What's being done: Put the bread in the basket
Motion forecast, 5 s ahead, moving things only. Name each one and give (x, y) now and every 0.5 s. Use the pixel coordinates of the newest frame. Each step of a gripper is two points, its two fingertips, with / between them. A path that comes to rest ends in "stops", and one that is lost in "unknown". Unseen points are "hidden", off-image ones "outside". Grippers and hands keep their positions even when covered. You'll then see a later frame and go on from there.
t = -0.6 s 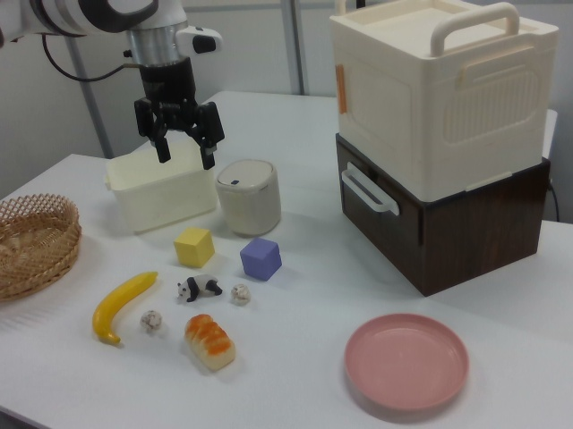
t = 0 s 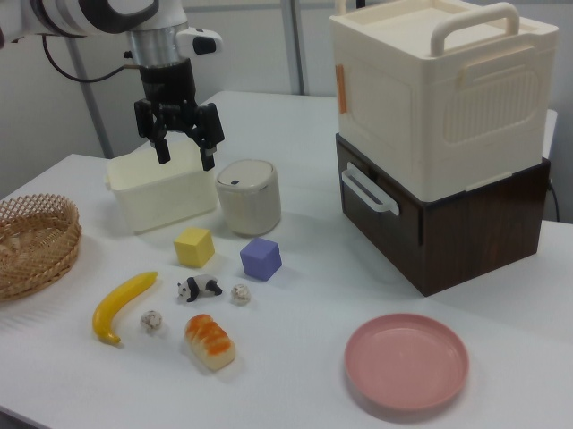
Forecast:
bread: (209, 341) (209, 341) (209, 341) (209, 341) (209, 341) (209, 341) (209, 341) (213, 337) (161, 293) (100, 242) (56, 229)
gripper: (209, 169)/(168, 163) (210, 169)/(169, 164) (211, 170)/(165, 168) (200, 191)/(145, 196) (207, 246)/(155, 255) (216, 301)/(168, 314) (227, 327)/(183, 340) (218, 335)/(199, 341) (201, 285)/(179, 291) (129, 229)/(109, 232) (55, 217)/(37, 217)

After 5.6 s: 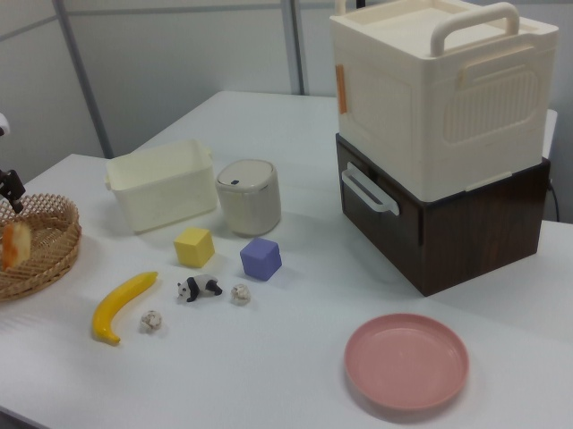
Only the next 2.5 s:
bread: (16, 245) (28, 244) (39, 243) stops
gripper: (19, 211)/outside (33, 204)/outside (100, 190)/(65, 189) (166, 168)/(127, 166) (172, 162)/(132, 158) (187, 165)/(146, 160)

